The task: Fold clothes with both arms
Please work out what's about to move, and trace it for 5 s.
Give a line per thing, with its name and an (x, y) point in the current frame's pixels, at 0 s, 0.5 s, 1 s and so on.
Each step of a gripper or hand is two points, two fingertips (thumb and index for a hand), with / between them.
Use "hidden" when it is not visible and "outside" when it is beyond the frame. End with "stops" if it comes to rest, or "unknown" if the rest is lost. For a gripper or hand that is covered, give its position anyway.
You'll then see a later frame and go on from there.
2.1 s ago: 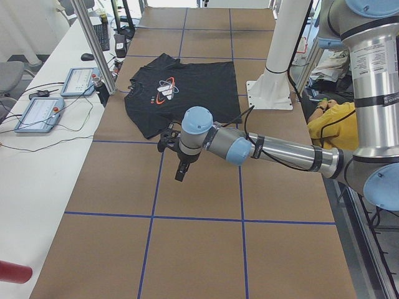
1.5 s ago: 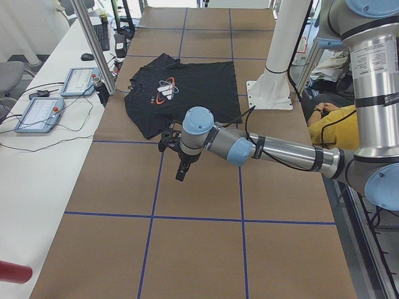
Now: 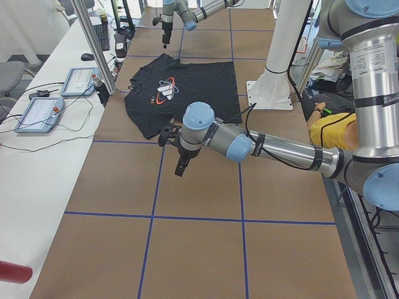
hand on the left: (320, 103)/(315, 103) (321, 99)/(316, 98) (321, 94)/(316, 93) (320, 93)/(316, 91) (316, 96)/(315, 93) (312, 99)/(314, 95) (310, 99)/(313, 96) (309, 99)/(313, 95) (310, 99)/(313, 95) (310, 99)/(314, 95) outside
robot's right gripper: (166, 47)/(169, 43) (163, 52)/(165, 48) (161, 54)/(164, 50) (163, 54)/(166, 50) (163, 55)/(165, 52) (164, 54)/(165, 53) (163, 53)/(163, 53) (163, 58)/(163, 58) (162, 68)/(162, 68) (160, 70)/(160, 70) (160, 73)/(160, 73)

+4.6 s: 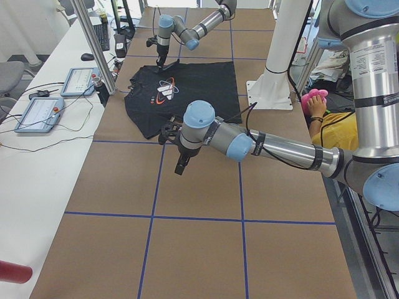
pink plush toy: (314, 101) hidden hidden hidden (320, 98) (321, 100) (323, 103) (324, 105) (324, 107) stops
hand on the left: (310, 99)/(314, 95) outside outside outside (316, 102)/(309, 97) (316, 103)/(309, 97) (316, 104)/(311, 98) (316, 105)/(311, 100) (315, 108)/(311, 102) (315, 110)/(310, 104) (314, 110)/(309, 105)
hand on the right: outside outside outside outside (329, 103)/(327, 94) (326, 102)/(323, 94) (323, 100)/(317, 95) (320, 98)/(312, 96) (320, 101)/(313, 99) (320, 103)/(313, 102) (323, 101)/(317, 99)
robot's left gripper: (179, 170)/(188, 152) (179, 170)/(188, 152) (175, 158)/(183, 140) (165, 131)/(172, 115) (152, 133)/(158, 119) (151, 138)/(156, 127) (148, 138)/(152, 129) (146, 139)/(149, 131) (146, 139)/(149, 132) stops
robot's right gripper: (160, 71)/(160, 71) (160, 74)/(160, 73) (159, 76)/(162, 72) (166, 71)/(171, 65) (184, 57)/(187, 53) (188, 52)/(192, 48) stops

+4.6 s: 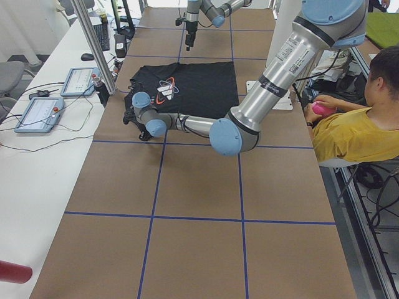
hand on the right: (320, 103)/(313, 102) (324, 101)/(318, 98) (329, 98)/(324, 94) (332, 101)/(328, 96) (333, 108)/(329, 102) (334, 108)/(329, 102) (334, 108)/(329, 102) stops
robot's left gripper: (147, 141)/(150, 134) (148, 138)/(149, 136) (146, 132)/(146, 132) (149, 109)/(149, 109) (152, 98)/(152, 98) (149, 98)/(149, 98) (149, 99)/(149, 99) (150, 99)/(151, 92) (158, 93)/(158, 82) (170, 90)/(171, 78) (176, 85)/(176, 72)
robot's right gripper: (188, 50)/(192, 47) (189, 50)/(192, 46) (189, 50)/(192, 46) (189, 47)/(193, 43) (189, 45)/(193, 42) (189, 45)/(193, 41) (189, 45)/(193, 41) (189, 45)/(193, 41) (194, 46)/(200, 43) (214, 56)/(220, 52) (224, 60)/(230, 56)

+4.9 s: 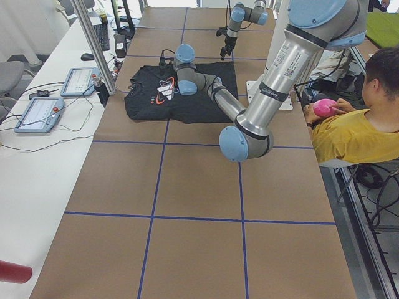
hand on the right: (335, 110)/(331, 105) (335, 111)/(330, 104) (335, 110)/(330, 104) (332, 108)/(327, 104) (325, 105)/(320, 102) (319, 102)/(312, 100) (320, 109)/(316, 101) (327, 108)/(322, 100) (335, 105)/(329, 99) (333, 107)/(328, 101) (332, 109)/(327, 103)
robot's left gripper: (175, 85)/(176, 72) (176, 85)/(176, 72) (176, 85)/(176, 72) (176, 85)/(176, 73) (176, 86)/(176, 73) (176, 86)/(176, 73) (176, 86)/(176, 73) (176, 86)/(176, 74) (177, 87)/(177, 74) (178, 88)/(178, 76) (193, 93)/(190, 81)
robot's right gripper: (222, 60)/(229, 55) (227, 62)/(232, 58) (231, 63)/(235, 58) (232, 63)/(236, 59) (233, 64)/(237, 60) (233, 63)/(236, 60) (233, 63)/(236, 60) (232, 63)/(235, 60) (233, 63)/(234, 61) stops

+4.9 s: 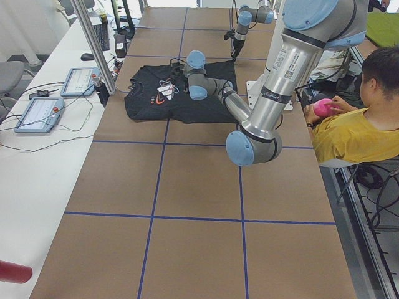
black printed t-shirt: (183, 93) (184, 92) (186, 91) (187, 90) stops
robot's left gripper: (187, 91)/(185, 79) (214, 99)/(210, 87) (230, 113)/(225, 101) (240, 121)/(234, 111) (243, 122)/(239, 115) (243, 122)/(240, 116) (242, 121)/(240, 117) (243, 122)/(241, 118) (244, 122)/(242, 118) (244, 121)/(243, 120) (245, 115)/(245, 115)
robot's right gripper: (234, 61)/(234, 61) (237, 59)/(237, 59) (239, 58)/(239, 58) (240, 57)/(240, 57) stops

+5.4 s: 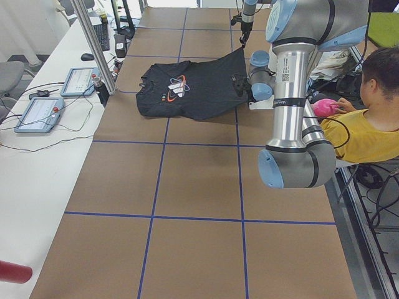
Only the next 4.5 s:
black printed t-shirt: (193, 88) (185, 88) (180, 88) (175, 88) (171, 89) stops
robot's left gripper: (249, 102)/(249, 101) (226, 87)/(226, 87) (197, 94)/(197, 94) (180, 100)/(180, 100) (168, 104)/(168, 103) (154, 111)/(154, 110) (147, 116)/(147, 115) (142, 115)/(140, 106) (143, 110)/(141, 101) (144, 110)/(142, 100)
robot's right gripper: (243, 48)/(243, 48) (237, 43)/(237, 43) (214, 39)/(214, 39) (195, 37)/(195, 37) (177, 45)/(177, 45) (165, 52)/(165, 52) (162, 58)/(164, 57) (160, 58)/(168, 52) (182, 55)/(190, 52) (189, 59)/(197, 58)

